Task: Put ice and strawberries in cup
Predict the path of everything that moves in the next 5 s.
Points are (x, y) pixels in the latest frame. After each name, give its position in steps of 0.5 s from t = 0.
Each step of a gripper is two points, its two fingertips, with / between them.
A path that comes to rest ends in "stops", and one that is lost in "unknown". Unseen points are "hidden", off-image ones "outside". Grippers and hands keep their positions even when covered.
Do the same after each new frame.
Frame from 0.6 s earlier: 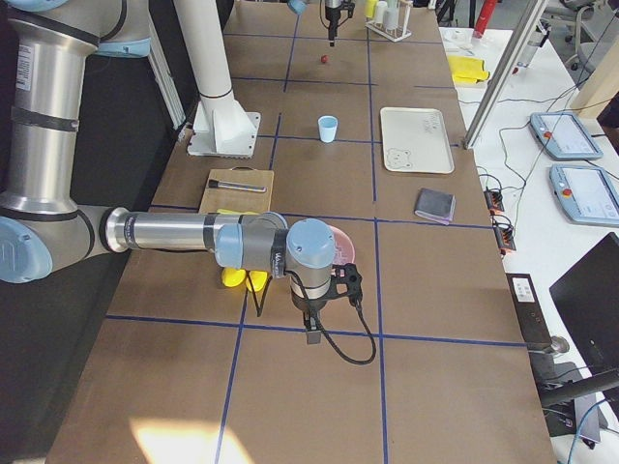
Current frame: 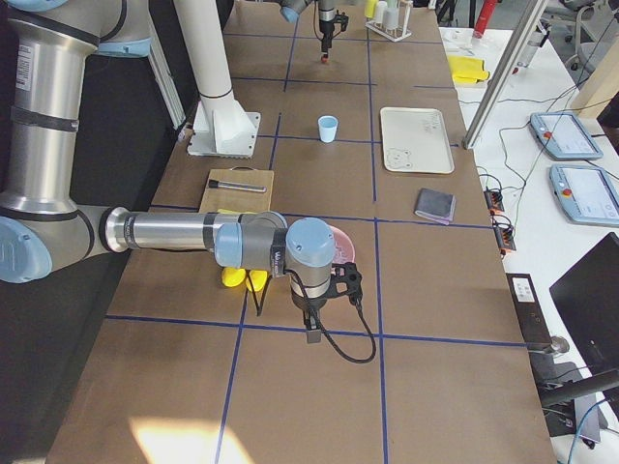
small red strawberry: (324, 59) (324, 59) (324, 59) (324, 59) (322, 42) (322, 22) (326, 43) (330, 66) (331, 88) (331, 107) hidden
robot's left gripper: (329, 49)/(326, 58) (327, 53)/(323, 62) (326, 55)/(323, 63) (325, 58)/(323, 61) (325, 45)/(324, 48) (324, 23)/(322, 26) (327, 30)/(326, 34) (327, 59)/(327, 63) (333, 89)/(334, 94) (331, 107)/(332, 111) (327, 109)/(328, 115)

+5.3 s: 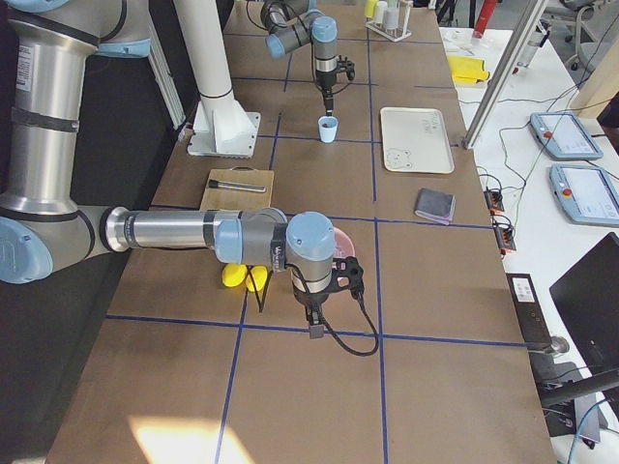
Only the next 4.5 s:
robot's left gripper: (326, 105)/(329, 117) (333, 91)/(333, 104) (346, 52)/(342, 63) (355, 15)/(349, 25) outside/(340, 2) outside stops

